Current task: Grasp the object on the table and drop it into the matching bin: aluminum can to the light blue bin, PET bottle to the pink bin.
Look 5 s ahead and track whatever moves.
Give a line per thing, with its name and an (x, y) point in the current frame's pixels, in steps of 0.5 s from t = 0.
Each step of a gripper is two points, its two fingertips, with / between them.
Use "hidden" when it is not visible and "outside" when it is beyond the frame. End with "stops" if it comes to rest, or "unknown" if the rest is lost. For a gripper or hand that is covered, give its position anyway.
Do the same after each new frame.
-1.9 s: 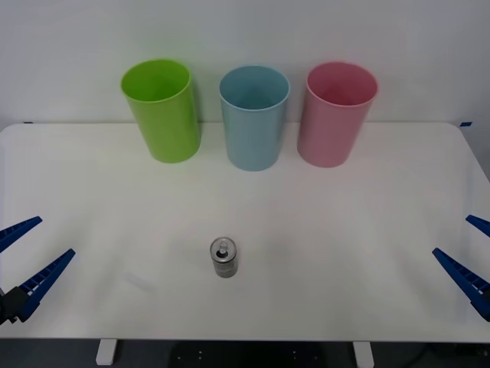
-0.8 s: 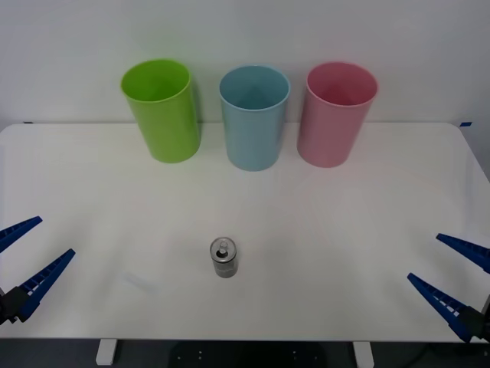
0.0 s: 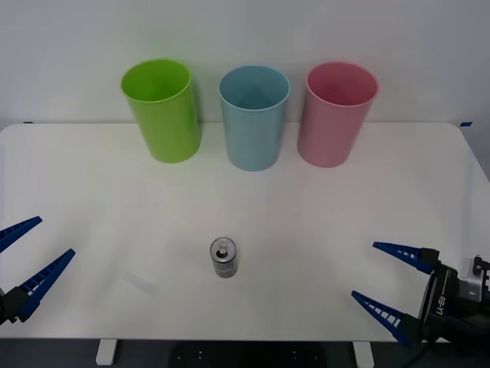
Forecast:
silver aluminum can: (224, 257) (224, 257) (224, 257) (224, 257) (224, 257) (224, 257) (224, 257) (225, 256) (235, 247) (245, 238) (270, 212)
robot's right gripper: (357, 291)/(376, 246) (319, 286)/(336, 242) (285, 285)/(302, 241) (254, 283)/(274, 240) (232, 280)/(255, 239) (217, 279)/(241, 238) (204, 274)/(230, 235) (206, 270)/(225, 241) (216, 255)/(217, 253) (233, 234)/(235, 232) (258, 207)/(259, 205)

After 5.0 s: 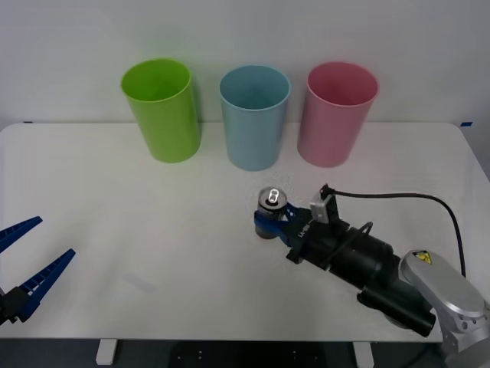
silver aluminum can: (270, 212) (291, 183) (298, 145) (298, 101) (289, 67) (276, 50) (269, 44) hidden hidden hidden hidden
robot's right gripper: (258, 207)/(259, 205) (279, 175)/(280, 174) (286, 136)/(287, 135) (285, 90)/(287, 89) (277, 55)/(279, 54) (265, 39)/(267, 38) (254, 35)/(256, 35) (248, 37)/(252, 36) (229, 44)/(263, 35) (231, 45)/(270, 35) (249, 60)/(287, 47)

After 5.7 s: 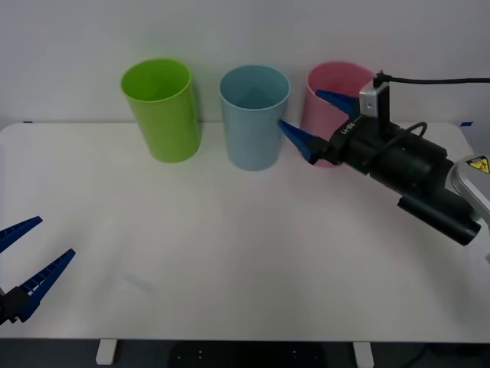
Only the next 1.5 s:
robot's right gripper: (283, 123)/(317, 96) (319, 168)/(349, 133) (356, 203)/(380, 163) (381, 222)/(406, 183)

